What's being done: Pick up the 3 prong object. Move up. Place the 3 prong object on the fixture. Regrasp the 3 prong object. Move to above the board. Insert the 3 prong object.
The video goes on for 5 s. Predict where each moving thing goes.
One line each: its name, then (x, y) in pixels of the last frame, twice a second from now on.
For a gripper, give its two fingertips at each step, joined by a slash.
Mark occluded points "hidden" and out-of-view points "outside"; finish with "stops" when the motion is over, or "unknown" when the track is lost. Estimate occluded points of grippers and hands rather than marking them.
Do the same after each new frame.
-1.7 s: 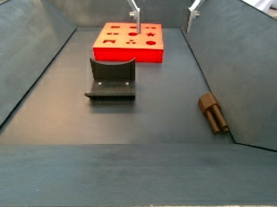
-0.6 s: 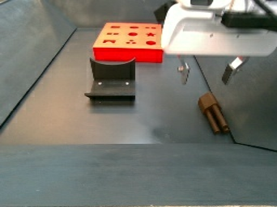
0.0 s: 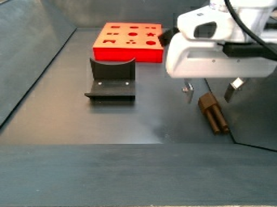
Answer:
brown three-prong peg: (213, 112) (209, 112) (203, 112) (199, 111) (198, 108) (198, 104) (202, 94) (206, 84) (211, 69) (218, 50) (205, 43)
gripper: (190, 101)/(225, 100) (186, 108)/(220, 107) (178, 111)/(211, 110) (187, 111)/(201, 110) (188, 109)/(203, 109) (186, 106)/(201, 106) (189, 95)/(205, 94) (191, 85)/(207, 85) (195, 71)/(212, 72) (200, 54)/(219, 54) (191, 45)/(209, 46)

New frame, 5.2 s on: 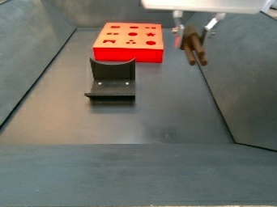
brown three-prong peg: (193, 44) (173, 36) (153, 29) (133, 22) (122, 18) (119, 33) (115, 48) (113, 68) (112, 73) stops
gripper: (181, 46)/(199, 47) (162, 49)/(178, 50) (144, 50)/(159, 51) (124, 26)/(141, 27) (113, 19)/(129, 20) (103, 18)/(120, 19) (105, 37)/(121, 37) (105, 63)/(119, 63) (96, 70)/(127, 71) (92, 50)/(125, 51) (88, 28)/(124, 28)

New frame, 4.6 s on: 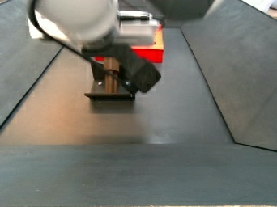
gripper: (91, 47)/(125, 47) (88, 22)/(124, 22) (91, 5)/(126, 4) (90, 8)/(126, 4) (90, 10)/(127, 5) (90, 9)/(128, 5) (90, 6)/(129, 4) (90, 6)/(129, 4) (95, 33)/(131, 30) (98, 57)/(131, 54) (98, 66)/(130, 64)

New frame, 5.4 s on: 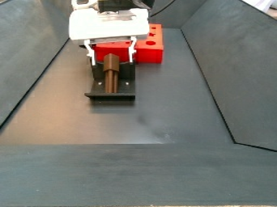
brown three-prong peg: (111, 73) (113, 63) (114, 38) (116, 15) (118, 1) hidden hidden hidden hidden (135, 0) (135, 3)
gripper: (98, 66)/(130, 64) (106, 54)/(121, 53) (106, 29)/(122, 29) outside outside outside outside outside outside outside outside

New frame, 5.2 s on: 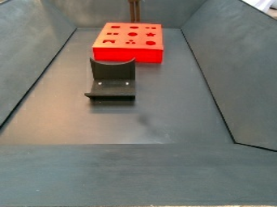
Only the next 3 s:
brown three-prong peg: (135, 6) (130, 14) (129, 19) (129, 22) (129, 24) (130, 26) (129, 28)
gripper: outside (121, 4)/(130, 5) (121, 10)/(128, 12) (121, 14)/(127, 16) (122, 15)/(127, 18) (122, 18)/(128, 20) (121, 20)/(127, 22)

